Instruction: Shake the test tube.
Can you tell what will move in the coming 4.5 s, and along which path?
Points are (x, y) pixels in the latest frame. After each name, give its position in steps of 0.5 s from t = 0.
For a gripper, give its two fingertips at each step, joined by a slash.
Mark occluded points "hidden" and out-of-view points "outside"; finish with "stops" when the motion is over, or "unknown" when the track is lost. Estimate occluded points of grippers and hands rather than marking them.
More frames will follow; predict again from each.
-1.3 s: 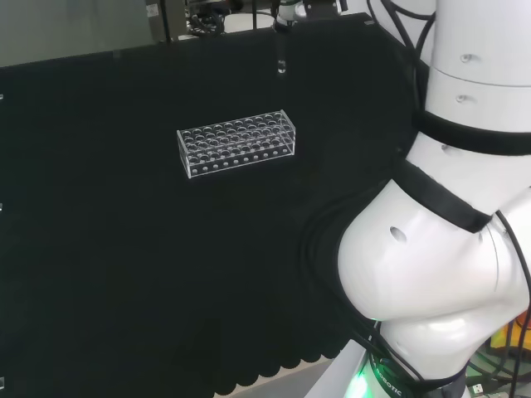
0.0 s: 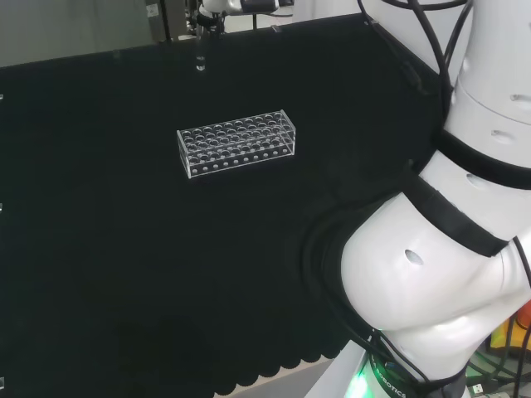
clear test tube: (200, 42) (240, 42) (308, 42) (321, 39) (269, 38) (217, 36) (209, 35) (269, 31) (297, 29) (280, 33)
robot gripper: (205, 26)/(203, 21) (242, 26)/(240, 21) (307, 27)/(304, 22) (320, 25)/(318, 20) (270, 22)/(268, 17) (219, 20)/(218, 15) (211, 18)/(210, 13) (269, 15)/(267, 10) (296, 13)/(294, 8) (279, 17)/(277, 12)

